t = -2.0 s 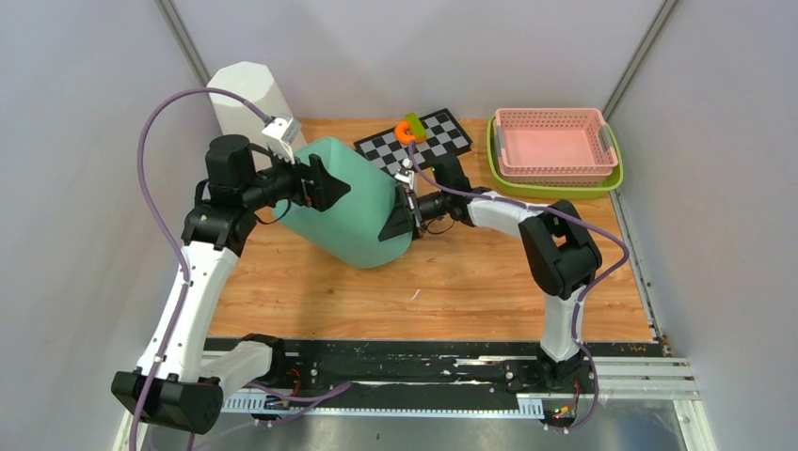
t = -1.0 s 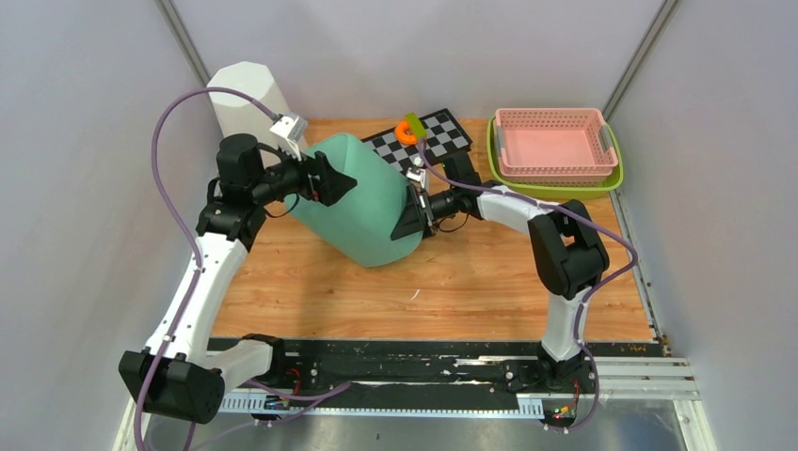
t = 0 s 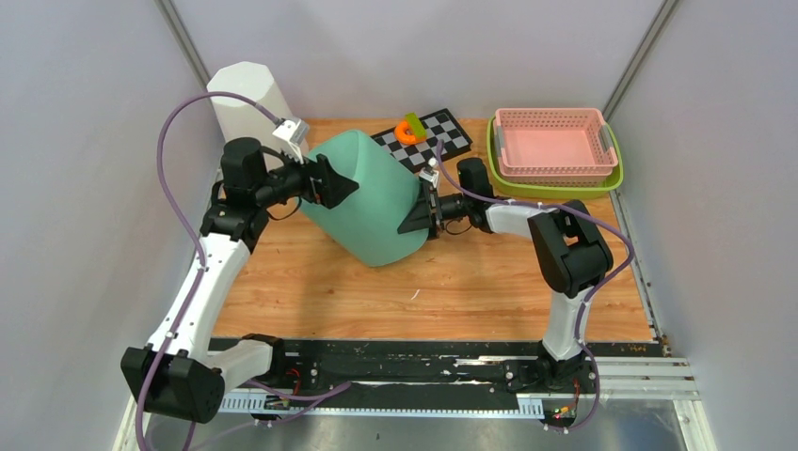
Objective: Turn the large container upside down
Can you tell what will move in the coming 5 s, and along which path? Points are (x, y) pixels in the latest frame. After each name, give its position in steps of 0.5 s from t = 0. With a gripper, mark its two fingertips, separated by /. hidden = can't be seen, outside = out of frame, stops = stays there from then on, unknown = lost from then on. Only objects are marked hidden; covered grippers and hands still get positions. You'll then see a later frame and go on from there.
large green bin: (364, 198) (367, 194) (367, 192) (367, 191) (370, 192) (373, 195) (377, 197) (380, 201) (382, 204) (385, 207) (387, 209)
robot's left gripper: (333, 172)/(359, 184) (342, 163)/(369, 175) (342, 155)/(373, 167) (334, 154)/(367, 164) (341, 154)/(373, 166) (349, 155)/(378, 167) (353, 156)/(381, 168) (354, 156)/(382, 168) (363, 163)/(388, 175) stops
robot's right gripper: (398, 230)/(404, 239) (400, 228)/(406, 237) (400, 227)/(406, 236) (405, 219)/(409, 229) (418, 214)/(427, 223) (424, 215)/(437, 222) (424, 222)/(436, 231) (424, 222)/(432, 234) (429, 220)/(435, 234) (431, 223)/(437, 238) (432, 223)/(441, 237)

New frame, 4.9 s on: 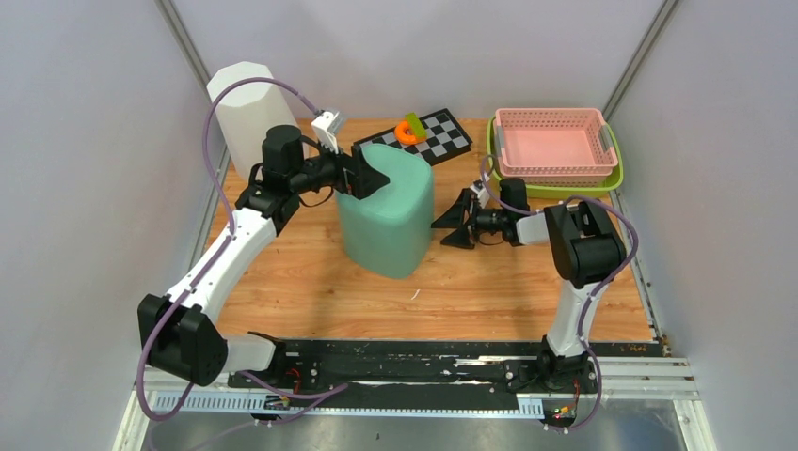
large green bin: (387, 209) (387, 209) (382, 208) (361, 201) (346, 198) (340, 197) (339, 197) (327, 197) (297, 201) (290, 202) (289, 203)
robot's left gripper: (365, 167)/(389, 179) (346, 167)/(375, 180) (322, 159)/(355, 171) (297, 168)/(333, 180) (292, 150)/(329, 167) (357, 123)/(384, 151) (368, 138)/(390, 169) (346, 135)/(371, 159) (304, 137)/(334, 155) (293, 133)/(329, 153) (289, 163)/(325, 183)
robot's right gripper: (432, 225)/(441, 240) (436, 198)/(448, 205) (427, 191)/(442, 195) (396, 191)/(413, 193) (374, 192)/(391, 194) (457, 169)/(476, 170) (466, 188)/(485, 188) stops

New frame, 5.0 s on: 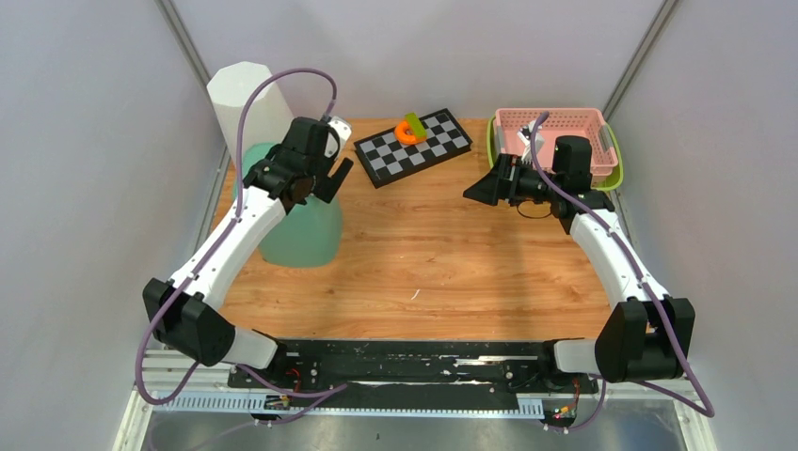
large green bin: (289, 203) (278, 203) (259, 200) (247, 198) (240, 197) stops
robot's left gripper: (289, 164)/(324, 184) (273, 164)/(310, 180) (256, 161)/(294, 176) (245, 157)/(283, 173) (238, 155)/(275, 172) (233, 153)/(271, 169) (237, 154)/(275, 170) (261, 149)/(300, 171) (307, 209)/(328, 247) (318, 231)/(332, 270) (320, 242)/(332, 280)
robot's right gripper: (465, 192)/(483, 191) (464, 193)/(482, 192) (464, 193)/(482, 192) (465, 193)/(483, 192) (465, 194)/(483, 193) (466, 192)/(484, 191) (467, 193)/(486, 191) (483, 179)/(511, 173) (503, 155)/(537, 149) (501, 132)/(530, 128) (496, 137)/(516, 134)

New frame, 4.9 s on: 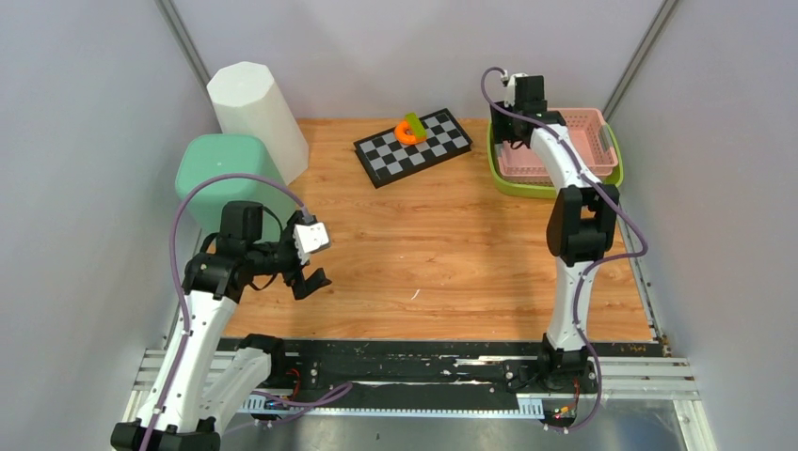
pink perforated basket: (554, 145) (554, 145) (554, 145) (554, 145) (554, 145) (554, 145) (553, 138) (553, 128) (537, 127) (491, 144) (443, 169)
robot's right gripper: (497, 137)/(518, 133) (494, 140)/(508, 137) (494, 148)/(502, 147) (494, 148)/(503, 147) (495, 147)/(502, 146) (498, 143)/(501, 143) (502, 134)/(505, 134) (514, 114)/(517, 114) (505, 116)/(508, 116) (460, 136)/(463, 136) (433, 154)/(435, 155)

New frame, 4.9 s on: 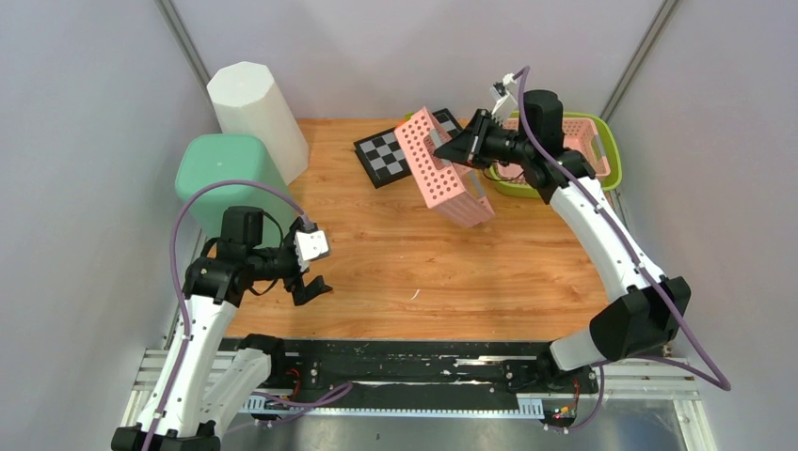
pink perforated basket: (445, 167) (424, 181) (423, 204) (417, 208) (410, 212) (437, 217) (454, 219) stops
robot's left gripper: (322, 248)/(333, 287) (322, 248)/(333, 287) (322, 248)/(333, 287) (324, 229)/(338, 265) (329, 193)/(350, 224) (349, 193)/(374, 214) (364, 200)/(385, 224) (379, 224)/(396, 243) (387, 231)/(404, 244) (399, 231)/(414, 238) (403, 233)/(418, 237)
robot's right gripper: (435, 152)/(437, 153) (425, 159)/(426, 160) (425, 177)/(426, 178) (431, 172)/(433, 175) (441, 165)/(445, 166) (445, 168)/(451, 169) (464, 188)/(477, 182) (484, 196)/(502, 186) (505, 197)/(524, 189) (516, 204)/(535, 199) (505, 209)/(519, 204)

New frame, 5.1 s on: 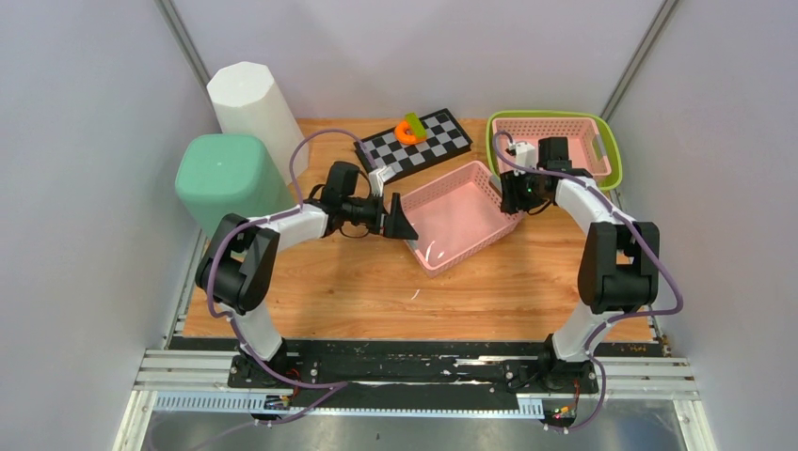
pink perforated basket: (458, 217) (456, 221) (453, 222) (439, 208) (424, 206) (420, 223) (419, 248) stops
robot's left gripper: (403, 232)/(419, 236) (402, 231)/(418, 234) (407, 223)/(419, 224) (407, 203)/(418, 205) (397, 200)/(413, 202) (392, 190)/(402, 191) (386, 187)/(403, 191) (317, 160)/(348, 169) (225, 165)/(267, 164) (205, 173)/(245, 166) (204, 172)/(243, 164)
robot's right gripper: (502, 209)/(515, 205) (501, 215)/(510, 212) (498, 227)/(507, 226) (486, 236)/(495, 234) (467, 241)/(475, 239) (465, 239)/(476, 236) (458, 241)/(469, 238) (434, 235)/(447, 217) (374, 279)/(383, 257) (370, 285)/(378, 264) (373, 283)/(377, 268)

